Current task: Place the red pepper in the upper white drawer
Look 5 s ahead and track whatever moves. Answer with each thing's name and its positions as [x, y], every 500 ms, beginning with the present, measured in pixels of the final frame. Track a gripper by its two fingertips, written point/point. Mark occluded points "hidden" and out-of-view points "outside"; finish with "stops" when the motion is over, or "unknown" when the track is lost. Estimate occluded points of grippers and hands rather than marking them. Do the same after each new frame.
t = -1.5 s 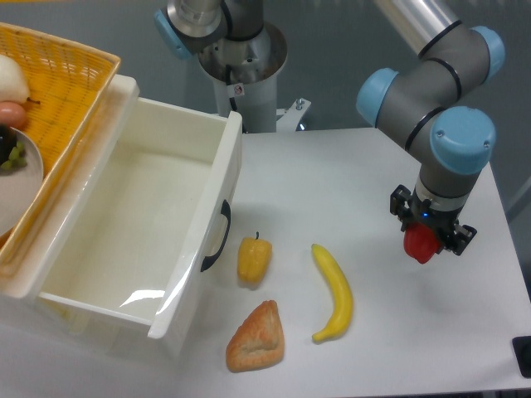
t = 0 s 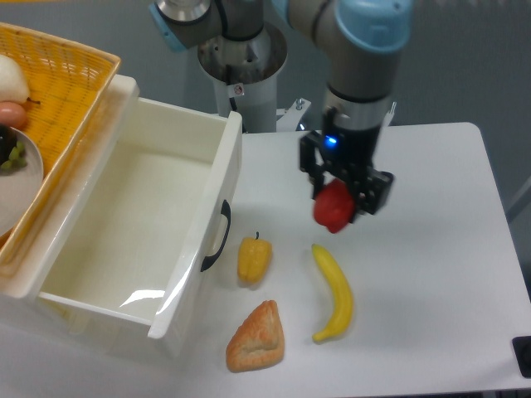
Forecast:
red bell pepper: [334, 206] [251, 190] [182, 185] [153, 189] [141, 196] [143, 207] [142, 215] [144, 218] [147, 219] [156, 223] [157, 224]
gripper: [343, 215]/[332, 209] [253, 195]/[245, 188] [191, 195]/[186, 187] [151, 191]/[146, 183] [150, 202]/[146, 193] [153, 211]/[149, 202] [149, 221]/[146, 212] [151, 224]/[148, 212] [154, 232]/[145, 202] [156, 236]/[145, 197] [153, 245]/[138, 204]

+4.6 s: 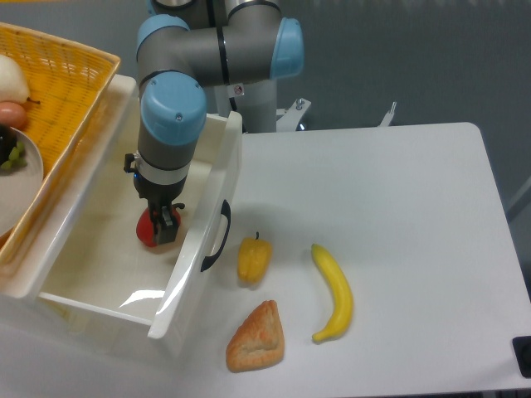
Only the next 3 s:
gripper: [157, 236]/[144, 196] [151, 248]/[136, 206] [151, 253]/[130, 211] [189, 250]/[154, 210] [278, 248]/[227, 216] [353, 249]/[300, 226] [389, 247]/[341, 226]

